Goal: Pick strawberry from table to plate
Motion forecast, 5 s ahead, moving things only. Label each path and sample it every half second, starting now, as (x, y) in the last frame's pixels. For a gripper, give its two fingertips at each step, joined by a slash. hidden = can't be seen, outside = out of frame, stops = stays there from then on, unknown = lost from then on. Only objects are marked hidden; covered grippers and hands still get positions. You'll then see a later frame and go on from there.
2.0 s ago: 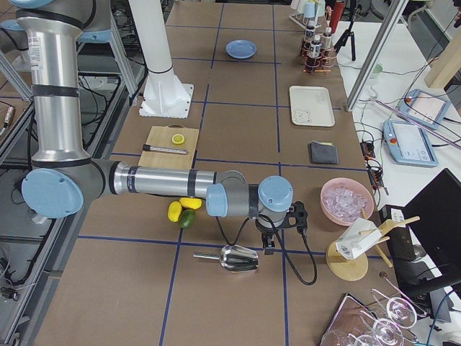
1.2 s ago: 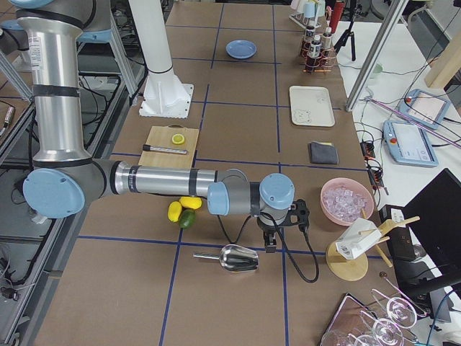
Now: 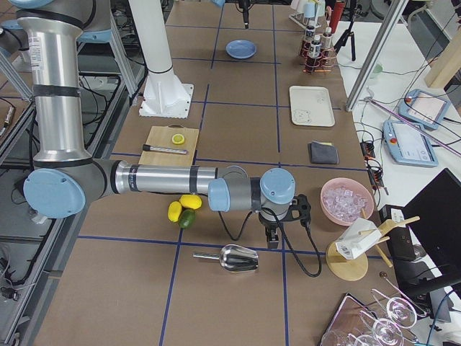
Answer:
blue plate: (241, 49) (241, 49) (241, 49) (241, 49) (241, 49) (243, 48) (250, 43) (249, 62) (248, 84) (246, 96) (244, 99)
robot's left gripper: (245, 25)/(245, 30) (241, 36)/(241, 40) (239, 40)/(239, 44) (239, 43)/(239, 45) (239, 44)/(239, 45) (238, 43)/(238, 43) (245, 37)/(245, 37) (257, 47)/(258, 47) (244, 77)/(245, 77) (234, 90)/(234, 90) (236, 87)/(237, 88)
robot's right gripper: (267, 216)/(270, 242) (268, 215)/(271, 241) (269, 214)/(272, 239) (269, 213)/(272, 239) (269, 213)/(273, 238) (270, 211)/(274, 236) (273, 204)/(277, 230) (274, 202)/(276, 227) (276, 192)/(277, 216) (275, 184)/(275, 207) (270, 179)/(270, 201)

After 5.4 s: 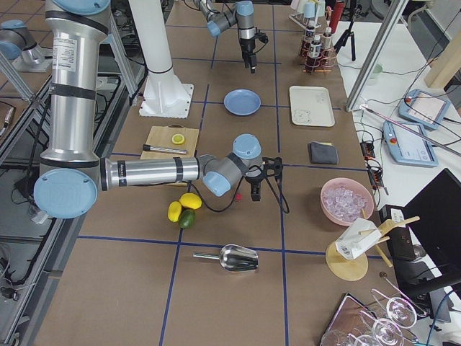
small red strawberry: (238, 197) (238, 197) (238, 197) (238, 197) (238, 197) (238, 197) (240, 194) (243, 165) (246, 133) (248, 100) (247, 99)
robot's left gripper: (245, 72)/(249, 76) (258, 56)/(263, 61) (260, 53)/(265, 58) (259, 53)/(264, 58) (259, 53)/(264, 58) (259, 53)/(264, 58) (259, 52)/(264, 57) (264, 45)/(267, 51) (270, 29)/(270, 36) (273, 8)/(271, 17) outside/(270, 8)
robot's right gripper: (259, 177)/(259, 198) (243, 183)/(243, 201) (236, 187)/(237, 204) (237, 190)/(238, 202) (239, 191)/(239, 202) (239, 191)/(240, 202) (242, 193)/(242, 199) (252, 166)/(253, 173) (260, 120)/(260, 125) (249, 99)/(249, 103) (243, 97)/(243, 101)

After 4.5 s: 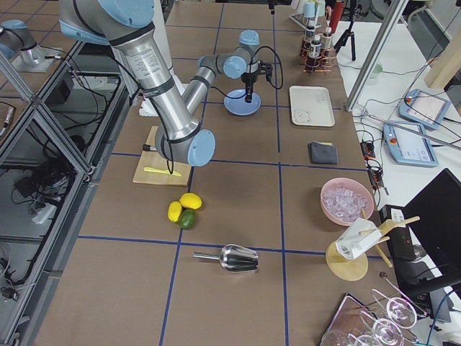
robot's left gripper: (273, 8)/(270, 16) outside/(270, 8) outside/(270, 7) outside/(270, 8) outside/(270, 8) outside/(270, 7) outside/(270, 7) outside/(270, 6) outside/(269, 3) outside outside
robot's right gripper: (249, 99)/(249, 103) (243, 98)/(243, 101) (243, 98)/(244, 102) (244, 99)/(244, 103) (244, 100)/(244, 104) (244, 96)/(244, 105) (253, 86)/(253, 97) (259, 96)/(261, 108) (265, 129)/(271, 143) (263, 175)/(271, 196) (261, 215)/(268, 241)

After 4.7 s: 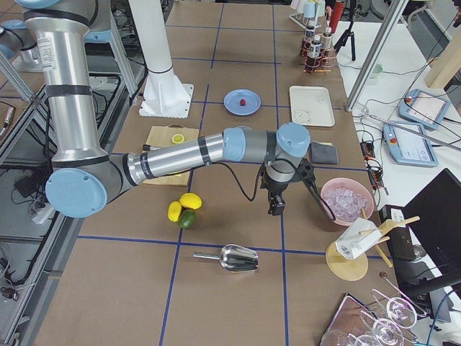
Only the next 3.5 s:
robot's right gripper: (263, 189)/(271, 213) (259, 224)/(265, 251) (254, 233)/(257, 260) (251, 238)/(253, 265) (252, 236)/(253, 263) (252, 233)/(253, 260) stops

